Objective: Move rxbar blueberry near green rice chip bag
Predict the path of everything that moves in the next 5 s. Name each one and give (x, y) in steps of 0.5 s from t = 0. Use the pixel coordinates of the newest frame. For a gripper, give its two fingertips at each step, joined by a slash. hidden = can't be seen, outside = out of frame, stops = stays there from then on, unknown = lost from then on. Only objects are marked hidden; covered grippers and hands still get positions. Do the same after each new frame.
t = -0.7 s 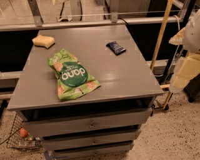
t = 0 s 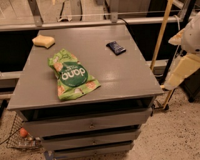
robot gripper with yellow fingers: (167, 88)/(169, 42) (149, 69)/(160, 36) (142, 63)/(156, 36) (137, 62)/(151, 38) (127, 57)/(143, 36) (120, 55)/(136, 35) (113, 55)/(130, 37) (110, 55)/(127, 39) (109, 53)/(122, 40) (110, 51)/(118, 42) (112, 49)/(116, 43)

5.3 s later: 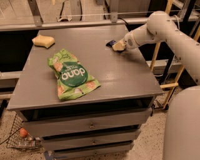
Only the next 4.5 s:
blue rxbar blueberry bar: (116, 47) (115, 44) (115, 39) (114, 37) (109, 43) (100, 58) (96, 63) (95, 66) (97, 74) (104, 79)
robot gripper with yellow fingers: (113, 48)/(116, 44) (113, 46)/(116, 42) (114, 41)/(117, 36) (113, 39)/(116, 33) (109, 46)/(112, 38) (100, 61)/(102, 53) (96, 67)/(98, 58) (94, 69)/(97, 59) (93, 71)/(96, 60) (95, 76)/(100, 53)

